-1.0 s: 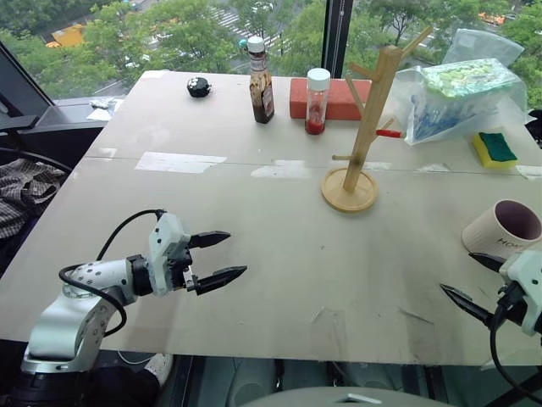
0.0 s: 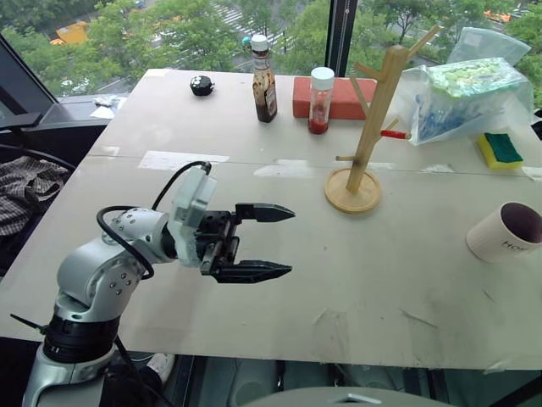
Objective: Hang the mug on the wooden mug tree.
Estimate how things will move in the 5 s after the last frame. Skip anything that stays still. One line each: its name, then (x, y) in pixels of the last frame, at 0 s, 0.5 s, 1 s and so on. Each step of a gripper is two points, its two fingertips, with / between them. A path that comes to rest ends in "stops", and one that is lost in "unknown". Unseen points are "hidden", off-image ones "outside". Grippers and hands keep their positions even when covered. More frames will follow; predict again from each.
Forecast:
pale pink mug: (503, 231) (499, 228) (493, 225) (488, 222) (484, 220) (484, 220) (484, 220) (484, 220) (468, 215) (462, 204) (471, 198)
left gripper: (296, 215)/(292, 268) (294, 212)/(293, 265) (290, 210)/(292, 262) (286, 209)/(290, 259) (287, 207)/(292, 257) (290, 209)/(294, 258) (296, 225)/(298, 280) (289, 226)/(290, 278) (289, 222)/(293, 277) (288, 214)/(296, 265) (290, 210)/(301, 259)
right gripper: outside outside outside (516, 215)/(497, 225) (532, 209)/(510, 211) (532, 239)/(499, 243) (512, 242)/(481, 249) (536, 215)/(500, 223) (503, 198)/(480, 213) (478, 206)/(471, 211) (489, 187)/(483, 196)

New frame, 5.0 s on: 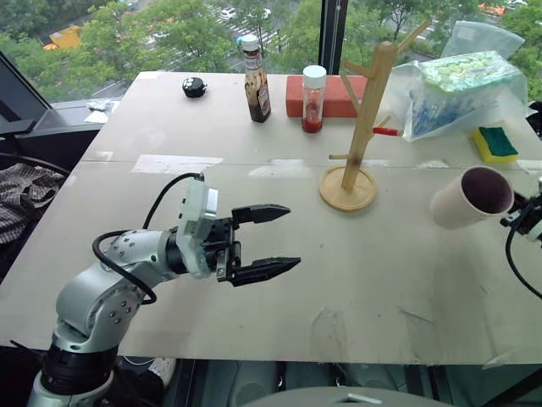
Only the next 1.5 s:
pale pink mug: (471, 198) (414, 160) (395, 163) (380, 165)
left gripper: (290, 210)/(301, 259) (251, 203)/(264, 243) (238, 206)/(253, 245) (235, 210)/(251, 248)
right gripper: (489, 187)/(483, 196) (421, 125)/(418, 133) (423, 135)/(413, 151) (439, 145)/(420, 170)

